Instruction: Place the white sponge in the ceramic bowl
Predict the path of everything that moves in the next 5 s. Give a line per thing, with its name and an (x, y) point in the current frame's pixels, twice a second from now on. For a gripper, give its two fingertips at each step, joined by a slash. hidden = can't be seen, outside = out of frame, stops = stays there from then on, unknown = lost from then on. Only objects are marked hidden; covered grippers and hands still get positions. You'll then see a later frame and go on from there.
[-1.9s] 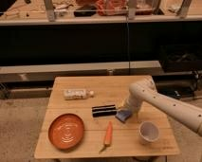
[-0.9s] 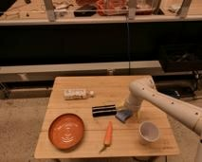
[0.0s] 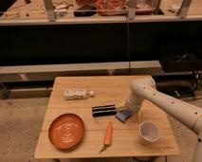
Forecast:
blue-gray sponge: (124, 115) (124, 115) (124, 115) (124, 115) (124, 115) (124, 115) (126, 116) (129, 117) (128, 116) (128, 115) (123, 114)
robot's right gripper: (135, 122)/(117, 113) (135, 122)/(117, 113) (136, 123)/(117, 113) (136, 123)/(118, 113) (136, 124)/(118, 114) (137, 124)/(119, 114) (137, 124)/(119, 114) (132, 123)/(124, 117) (129, 120)/(128, 119) (129, 118)/(128, 118) (125, 118)/(123, 117)

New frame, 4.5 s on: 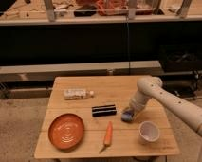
blue-gray sponge: (128, 115) (123, 114) (118, 114) (113, 113) (103, 116) (93, 119) (82, 122) (79, 124) (78, 125) stops
robot's right gripper: (129, 118)/(128, 118) (125, 118)/(123, 117) (119, 116)/(118, 115) (114, 116)/(112, 116) (106, 118)/(105, 118) (94, 121)/(92, 121) (84, 124)/(82, 124) (81, 125)/(80, 125) (80, 126)/(78, 126) (80, 126)/(78, 126) (80, 127)/(77, 127)

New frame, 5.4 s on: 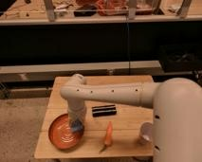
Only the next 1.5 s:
robot's right gripper: (80, 127)/(76, 127) (81, 127)/(75, 128) (83, 128)/(73, 129) (84, 128)/(71, 130)

